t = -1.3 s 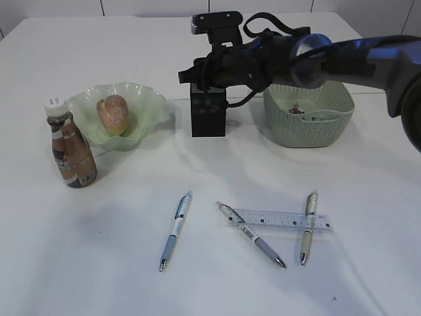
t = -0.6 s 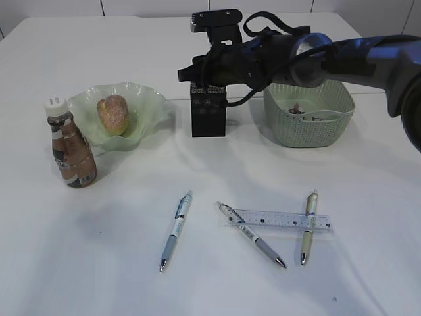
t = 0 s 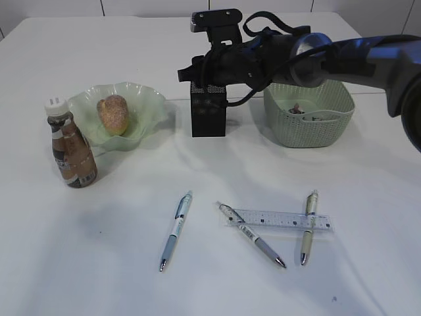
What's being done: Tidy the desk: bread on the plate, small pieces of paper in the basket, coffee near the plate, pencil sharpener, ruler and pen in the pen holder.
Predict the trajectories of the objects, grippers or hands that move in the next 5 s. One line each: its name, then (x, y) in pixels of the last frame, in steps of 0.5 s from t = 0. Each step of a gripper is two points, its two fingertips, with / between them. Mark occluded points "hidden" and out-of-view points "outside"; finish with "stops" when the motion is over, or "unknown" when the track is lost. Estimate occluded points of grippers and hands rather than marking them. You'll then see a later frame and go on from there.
robot's right gripper: (197, 73)/(214, 70) (196, 74)/(216, 71) (202, 59)/(224, 57) (221, 43)/(245, 39) (234, 14)/(262, 10) (236, 42)/(263, 35) (268, 114)/(287, 98) (288, 158)/(296, 134) (281, 171)/(290, 141) (281, 191)/(280, 161) (280, 228)/(275, 200)

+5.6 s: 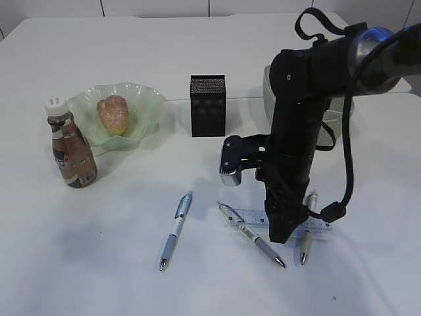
robot's right gripper: (277, 240)/(273, 212) (274, 236)/(270, 208) (273, 231)/(269, 204) (273, 233)/(270, 205) (272, 232)/(269, 205) (272, 227)/(270, 199) (273, 231)/(271, 204) (275, 235)/(273, 207) (274, 234)/(272, 206) (273, 232)/(272, 208) (278, 233)/(277, 218)

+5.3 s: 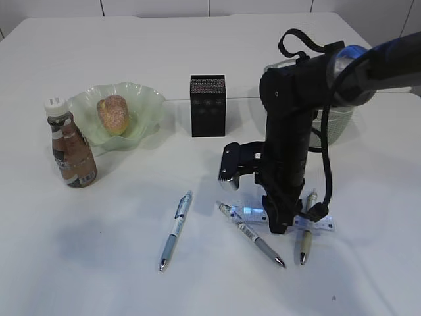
clear plastic ruler: (282, 219) (262, 203) (235, 173) (210, 138) (186, 103) (181, 62) (189, 36) (199, 34) (204, 40) (205, 52) (206, 63)
robot's right gripper: (278, 230)/(276, 216) (259, 217)/(260, 204) (231, 181)/(235, 169) (197, 146)/(203, 137) (179, 108)/(188, 99) (173, 71)/(185, 63) (182, 28)/(196, 20) (194, 27)/(209, 21) (198, 33)/(213, 28) (199, 49)/(213, 45) (199, 50)/(214, 45)

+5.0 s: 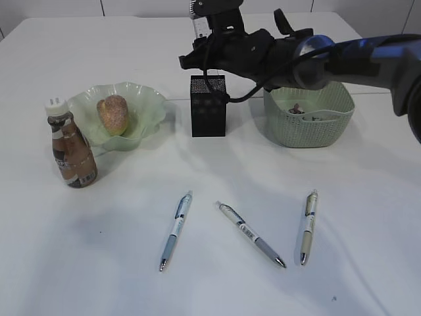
clear plastic ruler: (206, 63) (205, 65) (202, 82) (199, 93) stops
robot's right gripper: (199, 49)/(214, 44) (199, 54)/(214, 49) (194, 50)/(212, 46) (188, 57)/(205, 53) (190, 48)/(208, 43) (202, 45)/(219, 40) (210, 41)/(226, 32) (248, 105)/(262, 95) (277, 68)/(299, 64) (310, 77)/(338, 75) (358, 167)/(393, 167)

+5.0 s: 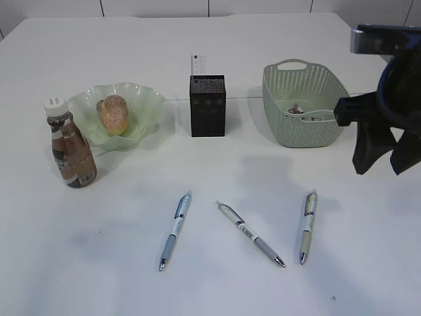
robot's right gripper: (358, 167)/(393, 167) (342, 169)/(375, 173) (307, 196)/(336, 204) (297, 209)/(325, 218) (296, 216)/(322, 224) (294, 222)/(320, 229) (293, 221)/(319, 228) (294, 220)/(320, 227) (294, 220)/(320, 227) (296, 221)/(322, 228) (298, 229)/(325, 235)

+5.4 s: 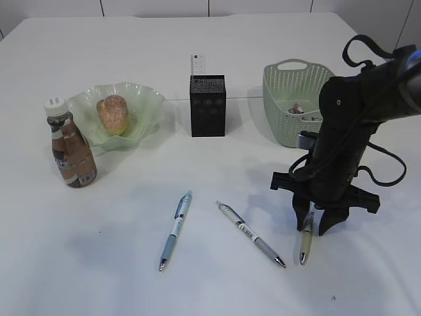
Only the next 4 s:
pen with beige grip: (309, 227) (310, 227) (312, 228) (309, 215) (307, 201) (284, 143) (259, 82) (246, 24) (241, 25)
robot's right gripper: (299, 227)/(321, 233) (303, 228)/(318, 232) (307, 229)/(315, 231) (313, 237)/(321, 237) (302, 199)/(309, 199) (278, 143)/(284, 142) (255, 84)/(261, 84) (244, 25)/(250, 25) (240, 33)/(246, 33)

